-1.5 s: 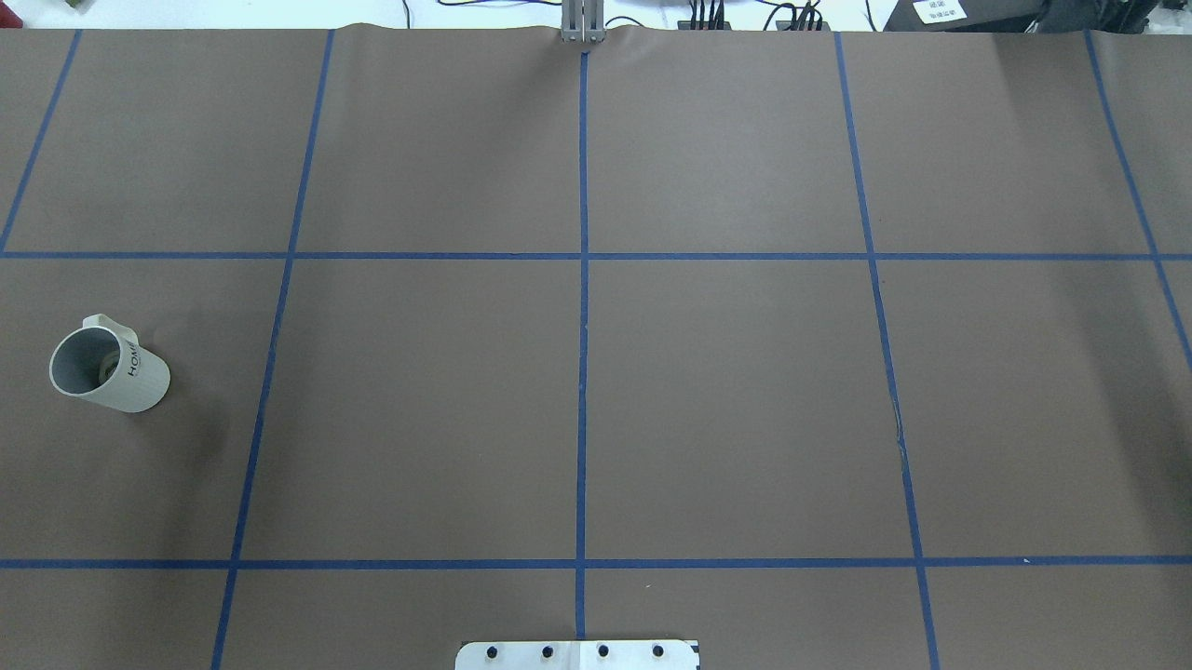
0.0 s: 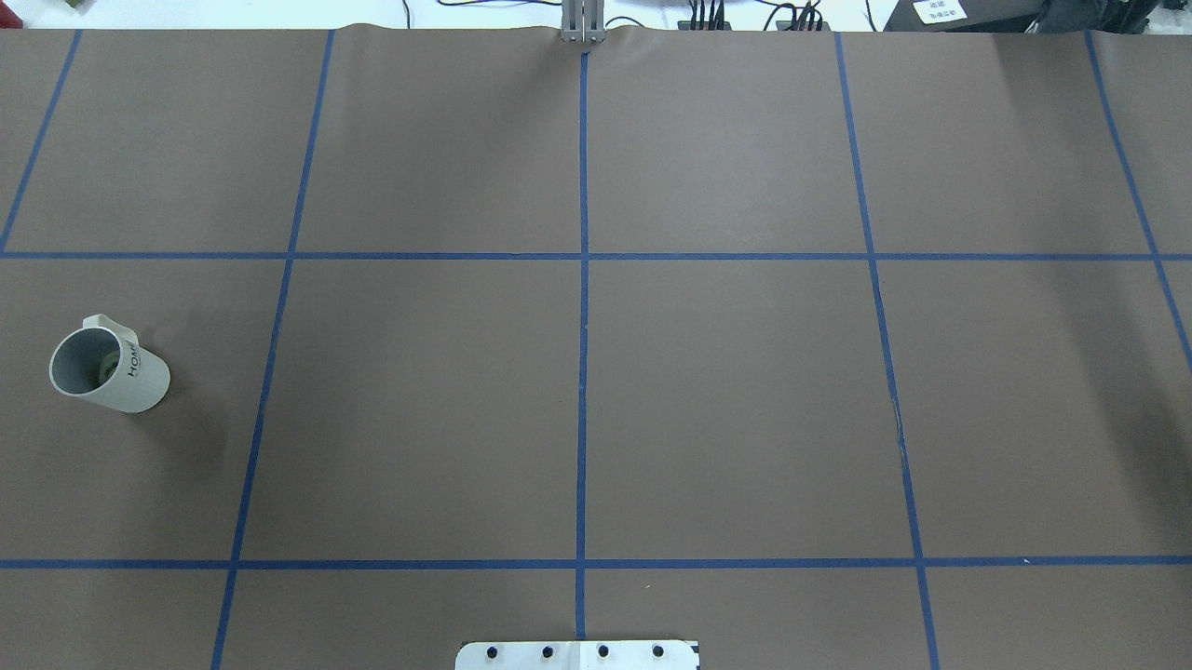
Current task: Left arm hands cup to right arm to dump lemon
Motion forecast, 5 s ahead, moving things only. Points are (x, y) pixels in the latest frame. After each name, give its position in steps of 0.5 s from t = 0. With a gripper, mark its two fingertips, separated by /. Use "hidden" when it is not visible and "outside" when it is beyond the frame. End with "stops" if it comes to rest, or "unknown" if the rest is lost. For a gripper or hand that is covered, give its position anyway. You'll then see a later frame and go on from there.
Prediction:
white mug: (112, 367) (112, 367) (112, 367) (112, 367) (112, 367) (123, 347) (144, 312) (171, 274) (293, 161) (337, 124) (428, 136)
robot's left gripper: outside outside/(43, 291) outside/(65, 336) (7, 378)/(84, 366) (18, 390)/(91, 379) (61, 387)/(74, 385) (85, 356)/(88, 355) (151, 261)/(155, 260) (256, 181)/(259, 179) (323, 135)/(325, 133) (415, 145)/(417, 142)
robot's right gripper: outside outside outside outside outside outside outside (1149, 149)/outside (954, 108)/(1021, 87) (762, 160)/(823, 123) (623, 255)/(685, 208)

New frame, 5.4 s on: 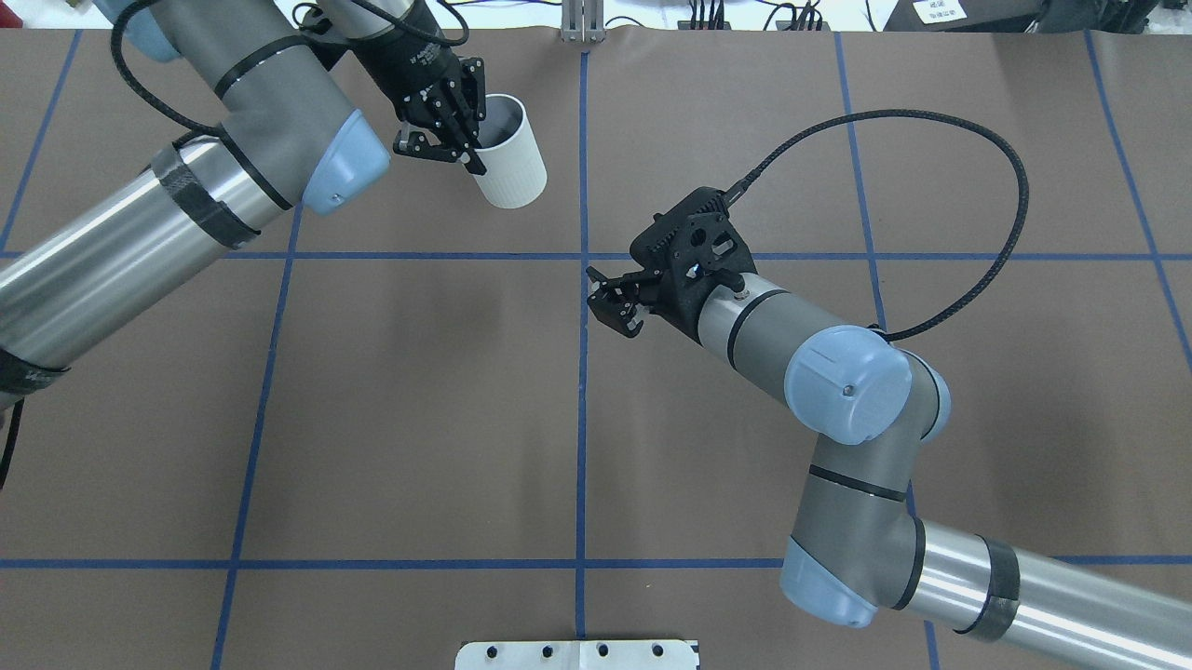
white mug: (505, 151) (554, 186) (600, 220) (610, 231) (621, 244) (624, 247) (623, 247) (620, 247) (614, 244) (638, 219) (782, 158)
robot's left gripper: (480, 174)/(481, 172) (547, 209)/(549, 206) (575, 245)/(577, 242) (585, 259)/(587, 257) (596, 276)/(598, 273) (602, 284)/(604, 281) (601, 286)/(603, 283) (598, 278)/(600, 275) (576, 262)/(608, 224) (517, 197)/(566, 131) (458, 136)/(509, 70)
robot's right gripper: (593, 275)/(655, 226) (590, 278)/(652, 230) (589, 286)/(651, 238) (591, 287)/(652, 240) (591, 286)/(652, 239) (591, 286)/(652, 240) (590, 288)/(651, 241) (588, 289)/(648, 244) (588, 286)/(644, 250) (606, 264)/(664, 230) (742, 190)/(803, 172)

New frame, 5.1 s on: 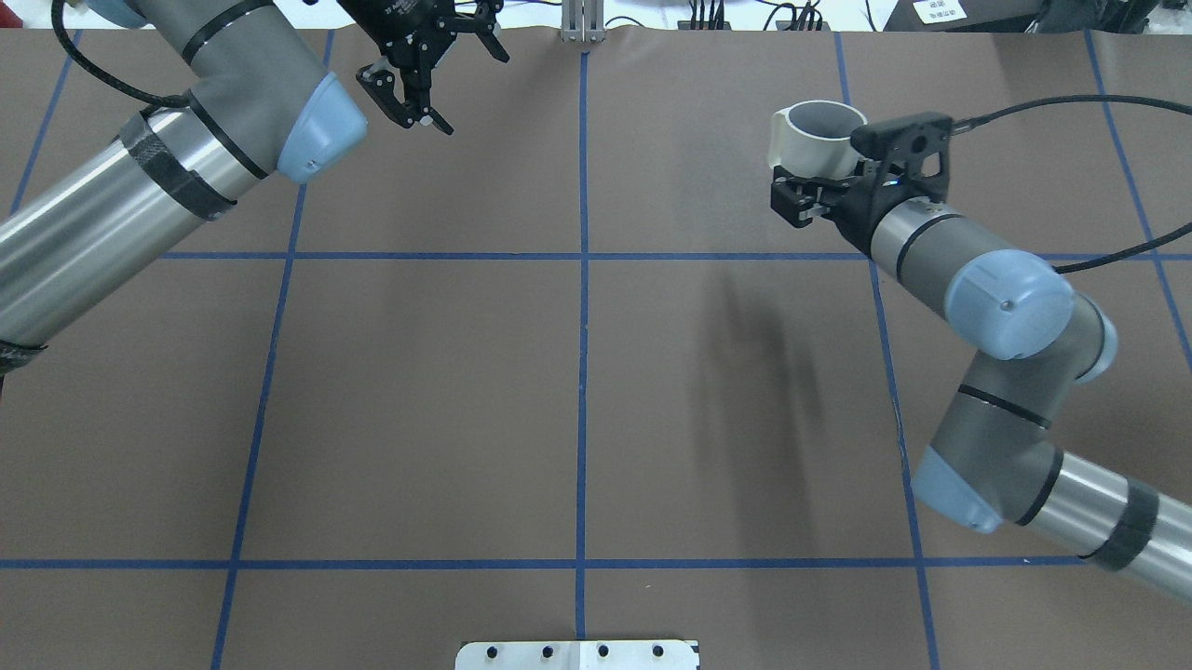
robot's left gripper: (448, 132)/(500, 68) (413, 118)/(467, 58) (408, 109)/(463, 49) (414, 105)/(470, 44) stops
robot's right gripper: (781, 178)/(843, 165) (1012, 153)/(1069, 151) outside outside outside outside outside outside outside outside outside

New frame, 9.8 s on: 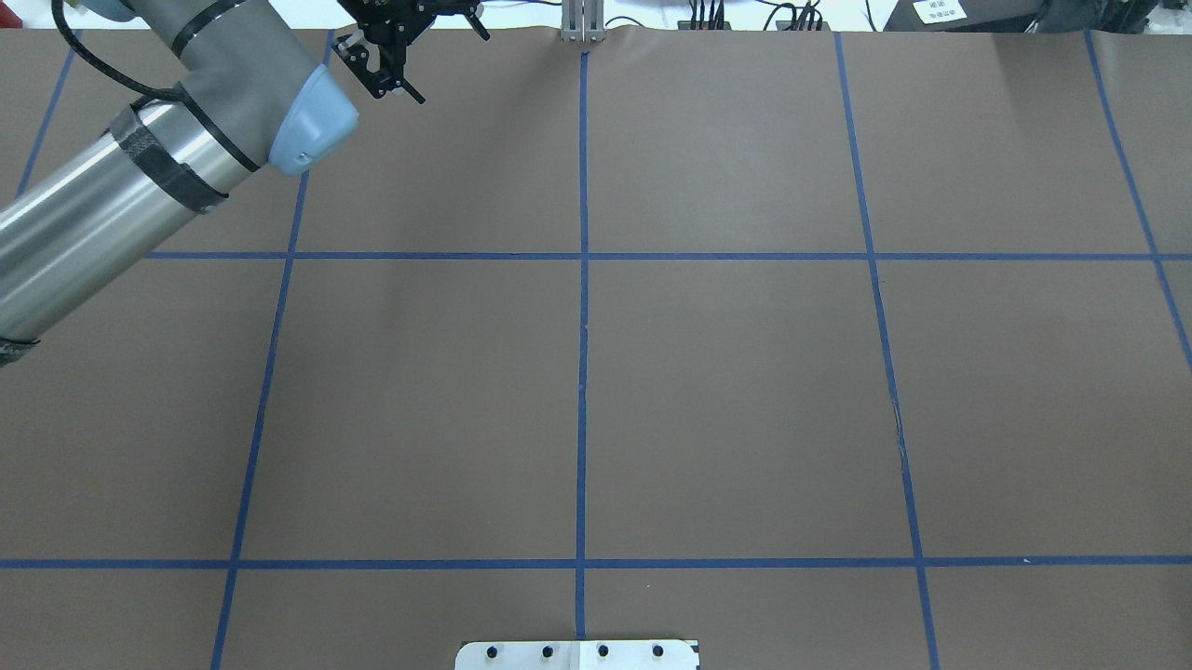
white mug: hidden hidden hidden hidden hidden (953, 48) (807, 121) (743, 156) (718, 176) (707, 186) (702, 198)
robot's left gripper: (422, 101)/(481, 45) (420, 104)/(479, 48) (416, 109)/(476, 55) (410, 116)/(470, 64) (412, 121)/(472, 69) (441, 139)/(504, 89) (474, 163)/(539, 113) (540, 187)/(612, 137) (574, 209)/(648, 161) (591, 214)/(664, 168) (611, 211)/(682, 168)
robot's right gripper: outside outside outside outside (1053, 21)/outside (880, 120)/(947, 86) (743, 179)/(807, 143) (714, 191)/(778, 155) (693, 209)/(757, 173) (678, 228)/(741, 192) (676, 231)/(739, 196)

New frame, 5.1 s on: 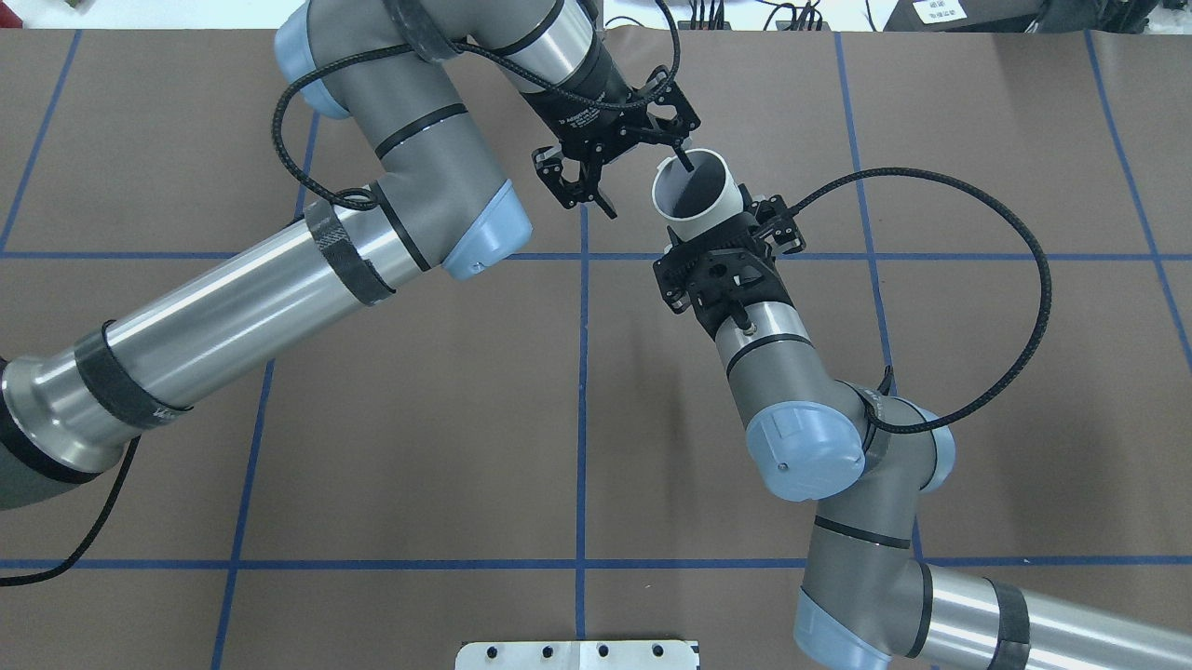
white mug: (700, 201) (700, 201) (700, 201) (700, 201) (700, 201) (702, 200) (672, 140) (572, 69) (438, 3) (316, 41) (193, 82)
robot's left gripper: (616, 214)/(686, 172) (637, 231)/(692, 199) (651, 234)/(687, 214) (657, 232)/(682, 218) (667, 226)/(671, 224) (667, 222)/(670, 220) (635, 161)/(638, 159) (546, 72)/(550, 69) outside outside (126, 46)/(130, 46)
robot's right gripper: (676, 231)/(739, 196) (676, 231)/(739, 195) (676, 231)/(739, 195) (676, 230)/(739, 195) (676, 232)/(741, 195) (674, 234)/(745, 194) (677, 237)/(748, 197) (680, 233)/(751, 193) (751, 175)/(820, 133) (888, 124)/(955, 79) (1043, 118)/(1105, 78)

